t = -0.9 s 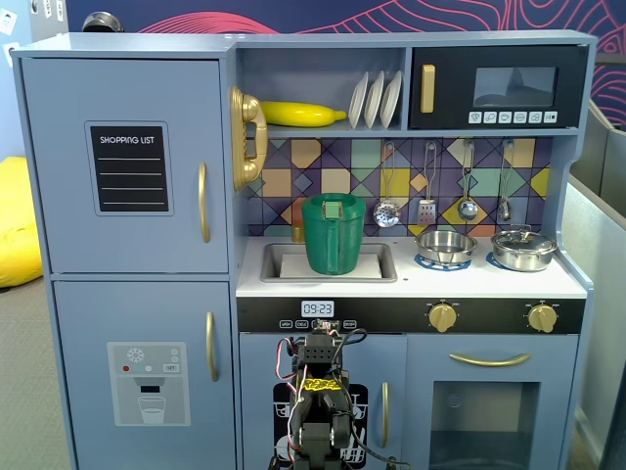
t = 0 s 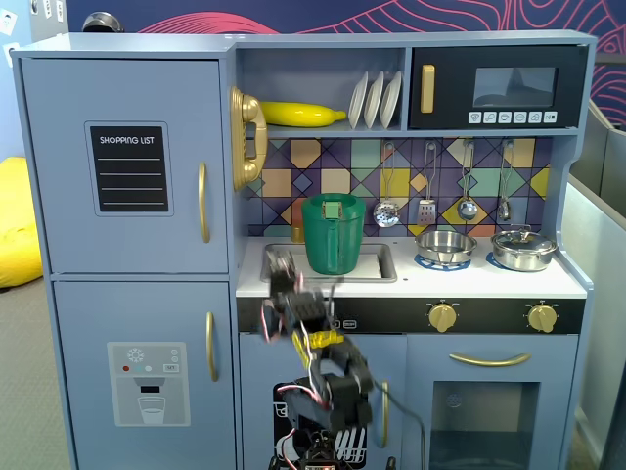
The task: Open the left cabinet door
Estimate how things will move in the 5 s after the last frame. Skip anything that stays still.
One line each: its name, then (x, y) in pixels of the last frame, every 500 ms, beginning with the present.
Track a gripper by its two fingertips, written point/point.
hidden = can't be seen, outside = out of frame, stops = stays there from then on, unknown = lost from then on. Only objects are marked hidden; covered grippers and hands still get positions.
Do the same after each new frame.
blue cabinet door with shopping list: (130, 168) (130, 168) (130, 168) (126, 171) (123, 174) (118, 177) (104, 184) (79, 192) stops
gripper: (279, 334)/(278, 334) (224, 223)/(216, 226) (201, 212)/(194, 214) (174, 227)/(168, 231) (204, 229)/(199, 231) (238, 229)/(238, 229) (182, 240)/(182, 240) (172, 270)/(172, 270) (307, 361)/(307, 361) (326, 425)/(326, 425) (331, 420)/(330, 420)

